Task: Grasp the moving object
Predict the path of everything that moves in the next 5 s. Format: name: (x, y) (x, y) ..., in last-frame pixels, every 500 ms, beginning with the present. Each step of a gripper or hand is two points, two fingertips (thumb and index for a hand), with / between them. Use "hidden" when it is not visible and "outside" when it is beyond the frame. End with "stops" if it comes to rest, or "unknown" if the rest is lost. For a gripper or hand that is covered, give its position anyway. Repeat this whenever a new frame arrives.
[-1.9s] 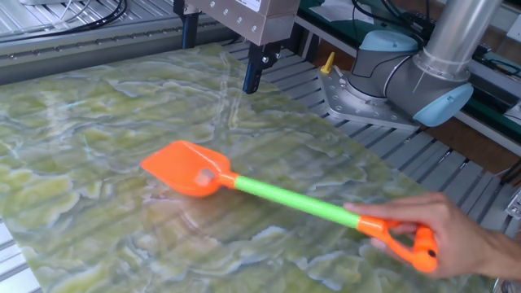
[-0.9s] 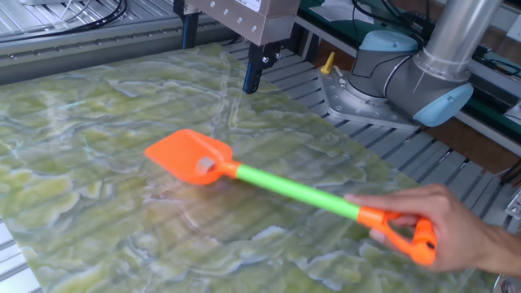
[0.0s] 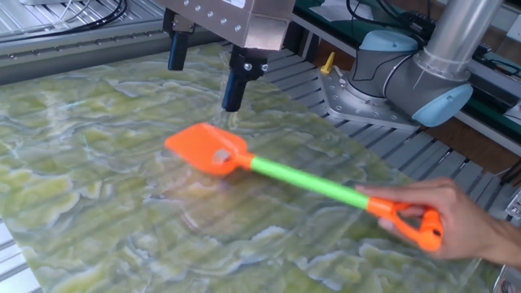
small wooden cube: (221, 156) (200, 160) (182, 163) (195, 149) (213, 150) (202, 186) (208, 197) (228, 175) (218, 168) (201, 166) (205, 157)
orange and green toy shovel: (296, 179) (275, 182) (260, 184) (268, 170) (287, 172) (286, 207) (295, 216) (310, 196) (297, 190) (278, 189) (282, 179)
human hand: (380, 222)/(357, 188) (359, 225)/(334, 190) (345, 225)/(319, 190) (347, 210)/(324, 177) (367, 211)/(344, 178) (378, 247)/(349, 211) (389, 256)/(360, 220) (397, 237)/(371, 203) (383, 231)/(358, 197) (364, 228)/(339, 194) (365, 219)/(341, 185)
gripper: (200, 87)/(196, 85) (196, 88)/(192, 86) (193, 84)/(190, 82) (194, 75)/(191, 72) (223, 75)/(220, 73) (227, 73)/(224, 70) (227, 77)/(223, 75) (220, 84)/(216, 81) (224, 79)/(220, 77) (236, 78)/(232, 76) (219, 82)/(216, 79)

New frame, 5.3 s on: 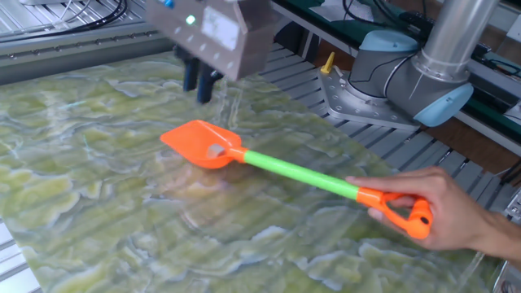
small wooden cube: (215, 151) (217, 164) (221, 173) (232, 169) (216, 172) (209, 172) (216, 168) (218, 175) (220, 170) (227, 154) (225, 143)
orange and green toy shovel: (290, 173) (296, 186) (302, 194) (312, 189) (295, 192) (286, 191) (291, 187) (296, 194) (297, 190) (301, 176) (299, 168)
human hand: (370, 212)/(347, 179) (379, 225)/(355, 192) (388, 233)/(363, 200) (396, 228)/(372, 195) (381, 231)/(356, 198) (371, 229)/(346, 196) (374, 225)/(349, 192) (380, 232)/(355, 199) (380, 227)/(355, 195) (380, 215)/(357, 182) (377, 211)/(355, 176)
gripper: (202, 96)/(190, 88) (182, 127)/(171, 118) (185, 155)/(174, 147) (207, 182)/(183, 166) (225, 174)/(201, 160) (219, 168)/(195, 153) (199, 161)/(176, 147) (213, 160)/(190, 147) (214, 169)/(191, 155) (217, 169)/(194, 155) (228, 155)/(205, 142)

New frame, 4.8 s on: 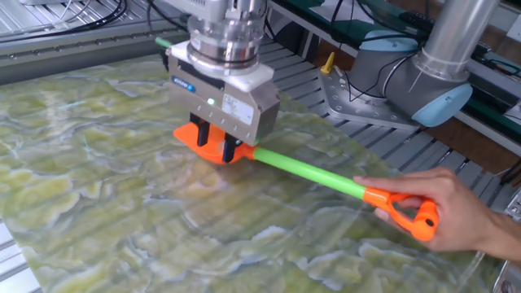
small wooden cube: (225, 147) (225, 136) (225, 147) (215, 154) (215, 162) (223, 150) (221, 145) (218, 149) (216, 156) (213, 156) (211, 160)
orange and green toy shovel: (299, 171) (299, 163) (296, 177) (291, 184) (290, 190) (297, 177) (294, 174) (293, 179) (291, 186) stops
human hand: (377, 212)/(355, 178) (377, 209)/(355, 173) (379, 219)/(357, 186) (379, 225)/(353, 190) (378, 230)/(353, 195) (381, 214)/(357, 182) (378, 213)/(354, 181) (379, 218)/(355, 184) (379, 225)/(353, 190) stops
gripper: (224, 161)/(201, 147) (226, 146)/(202, 133) (238, 126)/(213, 117) (230, 128)/(206, 117) (206, 152)/(183, 139) (204, 168)/(181, 154) (216, 150)/(193, 136) (219, 142)/(196, 128) (216, 159)/(194, 145) (215, 168)/(193, 153) (214, 170)/(204, 163)

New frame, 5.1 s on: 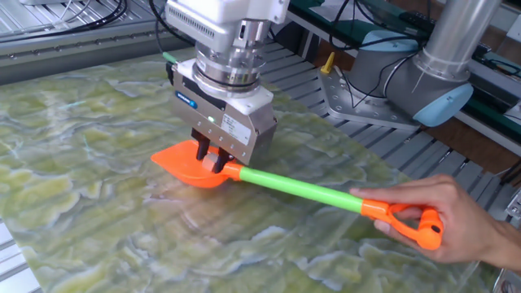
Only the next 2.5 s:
small wooden cube: (210, 161) (207, 162) (189, 114) (155, 105) (119, 121) (116, 128)
orange and green toy shovel: (290, 188) (287, 190) (285, 195) (284, 200) (275, 216) (315, 164)
human hand: (377, 224)/(351, 190) (375, 229)/(350, 195) (374, 235)/(349, 201) (374, 242)/(348, 207) (372, 255)/(344, 219) (395, 203)/(373, 171)
gripper: (214, 170)/(204, 162) (207, 170)/(203, 167) (200, 133)/(197, 130) (165, 109)/(161, 107) (125, 126)/(122, 123) (118, 135)/(115, 132)

